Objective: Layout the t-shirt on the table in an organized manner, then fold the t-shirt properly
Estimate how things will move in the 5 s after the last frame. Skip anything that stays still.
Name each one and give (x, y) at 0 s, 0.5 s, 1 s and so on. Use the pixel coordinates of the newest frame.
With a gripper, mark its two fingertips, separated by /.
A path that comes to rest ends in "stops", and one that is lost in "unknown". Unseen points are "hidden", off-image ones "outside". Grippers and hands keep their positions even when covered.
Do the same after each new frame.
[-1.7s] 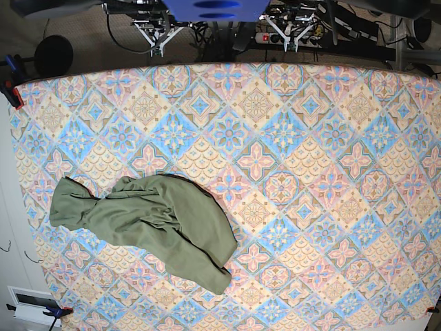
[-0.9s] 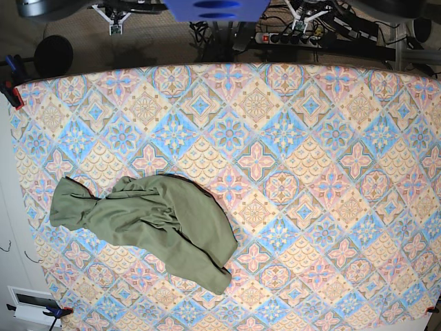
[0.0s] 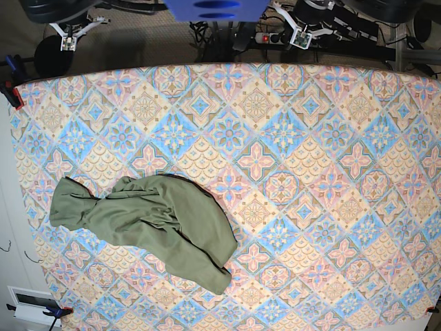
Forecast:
robot's left gripper: (289, 40)/(288, 40) (288, 62)/(288, 62) (283, 63)/(282, 63) (278, 109)/(277, 109) (273, 120)/(273, 119) (278, 121)/(271, 119) (279, 120)/(270, 118) stops
robot's right gripper: (74, 38)/(74, 38) (80, 80)/(80, 80) (88, 96)/(88, 96) (120, 141)/(116, 140) (138, 181)/(129, 179) (139, 195)/(128, 192) (148, 199)/(138, 195) (138, 183)/(128, 177) (139, 185)/(129, 180) (139, 192)/(130, 187) (147, 193)/(137, 186)

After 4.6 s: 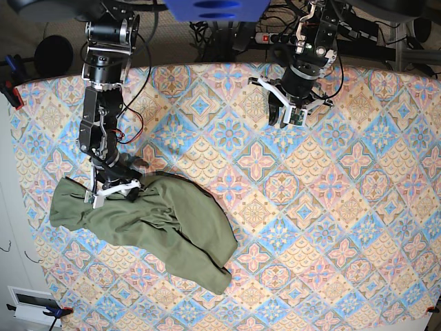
green t-shirt: (160, 222) (160, 222) (159, 221) (155, 210) (150, 199) (143, 190) (143, 190) (141, 189) (141, 189) (141, 189) (147, 190)
robot's left gripper: (278, 119)/(269, 116) (277, 118)/(269, 116) (277, 119)/(269, 116) (278, 121)/(270, 118) (292, 143)/(283, 140) (269, 179)/(261, 176) (236, 212)/(225, 205) (214, 192)/(209, 188) (251, 226)/(250, 225) (245, 206)/(231, 201) (218, 196)/(201, 195)
robot's right gripper: (140, 192)/(131, 186) (146, 199)/(136, 192) (142, 201)/(140, 201) (138, 158)/(136, 158) (120, 145)/(119, 144) (96, 136)/(94, 135) (96, 136)/(94, 135) (95, 137)/(94, 136) (95, 137)/(93, 136) stops

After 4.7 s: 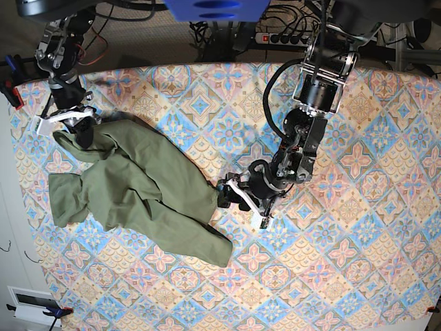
green t-shirt: (141, 189) (152, 191) (162, 194) (178, 195) (215, 190) (247, 185) (252, 185) (252, 186) (266, 186) (283, 184) (286, 183)
robot's left gripper: (238, 202)/(220, 198) (202, 194)/(185, 194) (187, 211)/(186, 211) (281, 221)/(280, 221) (331, 201)/(329, 201) (341, 185)/(340, 185) (345, 177)/(344, 176) (340, 173)/(339, 173) (337, 156)/(336, 156) (336, 146)/(335, 146) (336, 147)/(335, 147)
robot's right gripper: (96, 141)/(94, 140) (95, 140)/(94, 139) (96, 140)/(94, 139) (115, 117)/(113, 116) (148, 111)/(144, 110) (159, 163)/(149, 163) (164, 170)/(154, 170) (161, 186)/(160, 186) (227, 218)/(226, 218) (301, 199)/(300, 200) (235, 206)/(223, 213)

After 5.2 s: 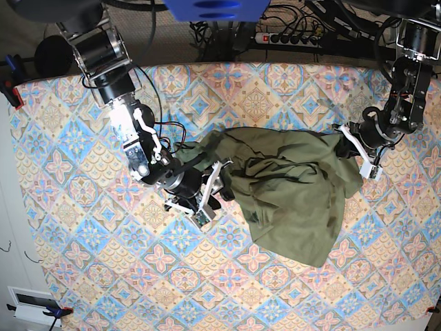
green t-shirt: (284, 182) (284, 182) (272, 189) (260, 185) (254, 173) (257, 172) (260, 170) (263, 169) stops
robot's left gripper: (337, 147)/(336, 147) (333, 148)/(332, 148) (333, 149)/(332, 148) (330, 150)/(329, 150) (331, 150)/(330, 149) (358, 158)/(357, 158) (355, 157)/(354, 157) (355, 157)/(354, 157) (353, 157)/(351, 157) (353, 154)/(351, 153) (354, 146)/(346, 144)
robot's right gripper: (230, 190)/(219, 197) (220, 172)/(210, 178) (212, 189)/(212, 189) (135, 187)/(134, 187) (137, 161)/(130, 162) (170, 145)/(153, 150) (180, 108)/(164, 114) (181, 93)/(166, 98) (192, 90)/(177, 95) (174, 108)/(167, 109) (161, 109)/(160, 109)

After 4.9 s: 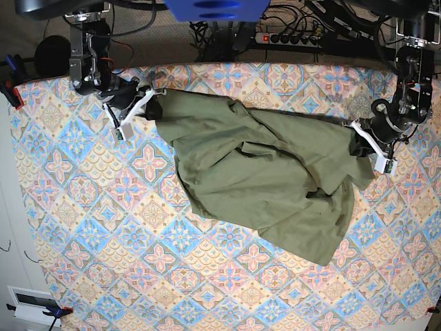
green t-shirt: (263, 167) (265, 169) (267, 179) (237, 184) (227, 186) (227, 185) (227, 185) (228, 185) (228, 185) (226, 191) (230, 197)
robot's left gripper: (353, 146)/(349, 145) (362, 134)/(348, 130) (348, 106)/(334, 100) (352, 106)/(338, 101) (361, 140)/(346, 136) (360, 171)/(345, 161) (346, 168)/(334, 155) (340, 160)/(329, 147) (332, 143)/(327, 137) (354, 176)/(353, 174) (387, 212)/(384, 211)
robot's right gripper: (161, 108)/(160, 108) (164, 131)/(163, 131) (140, 164)/(139, 164) (92, 189)/(91, 189) (87, 176)/(87, 176) (88, 175)/(87, 174) (88, 174)/(87, 174) (92, 174)/(91, 174) (92, 174)/(91, 174) (91, 177)/(91, 177) (80, 189)/(80, 188)

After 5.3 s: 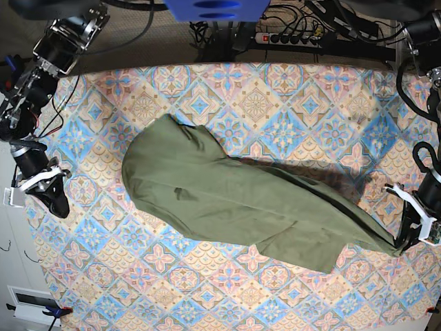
green t-shirt: (241, 199) (250, 197) (249, 197) (249, 197) (249, 197) (244, 198) (224, 211) (211, 248) (199, 281) (197, 277) (194, 274)
robot's left gripper: (399, 237)/(397, 236) (389, 223)/(387, 222) (387, 209)/(385, 208) (385, 201)/(383, 200) (385, 202)/(383, 200) (388, 216)/(386, 215) (402, 255)/(399, 254) (384, 285)/(382, 284) outside outside outside
robot's right gripper: (71, 207)/(70, 207) (113, 160)/(108, 161) (130, 141)/(122, 139) (159, 137)/(151, 137) (170, 145)/(163, 144) (138, 170)/(137, 170) (80, 211)/(80, 211) (51, 272)/(50, 272) (25, 329)/(25, 329) outside (12, 330)/(11, 330)

